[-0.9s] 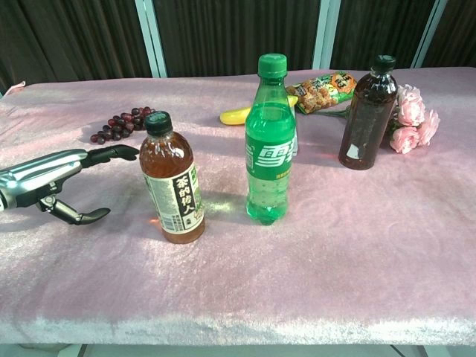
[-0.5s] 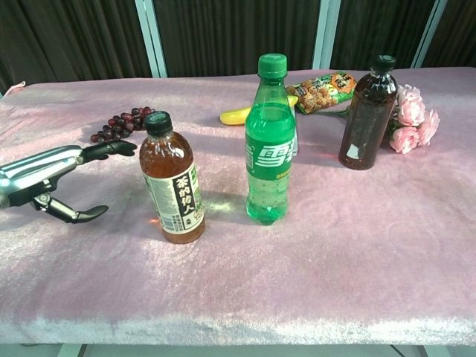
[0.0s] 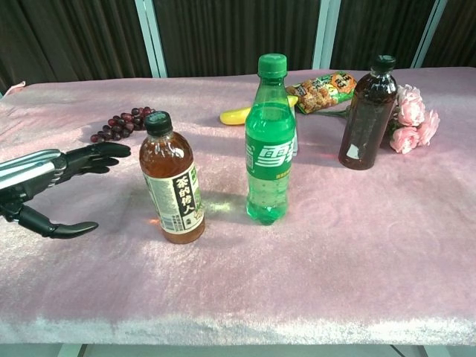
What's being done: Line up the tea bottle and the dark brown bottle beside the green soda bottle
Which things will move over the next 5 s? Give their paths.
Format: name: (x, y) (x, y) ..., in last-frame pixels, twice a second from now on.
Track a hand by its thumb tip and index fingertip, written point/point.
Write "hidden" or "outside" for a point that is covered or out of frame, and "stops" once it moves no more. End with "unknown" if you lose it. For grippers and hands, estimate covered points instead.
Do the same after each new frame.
tea bottle with cream label: (173, 181) (173, 181) (178, 178) (182, 177) (204, 154) (218, 155) (222, 163) (220, 165) (218, 166) stops
left robot hand: (98, 225)/(130, 152) (150, 209)/(169, 132) (180, 201)/(192, 127) (192, 194)/(194, 134) (217, 168)/(209, 116) (231, 169)/(224, 117) (235, 177)/(228, 125) (232, 180)/(227, 118) (195, 175)/(193, 100) (161, 170)/(161, 89) outside

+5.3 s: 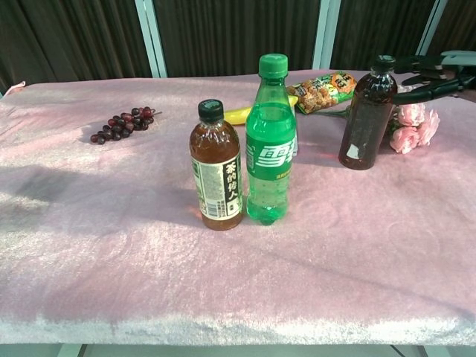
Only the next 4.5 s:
dark brown bottle: (368, 115) (366, 116) (364, 111) (366, 109) (347, 132) (331, 153) (328, 164) (327, 169) (328, 168) (326, 172)
right robot hand: (388, 98)/(379, 65) (362, 98)/(365, 72) (356, 96)/(362, 71) (360, 99)/(368, 65) (341, 125)/(350, 86) (323, 147)/(331, 107) (320, 158)/(327, 116) (325, 165)/(323, 112) (332, 164)/(317, 98) outside

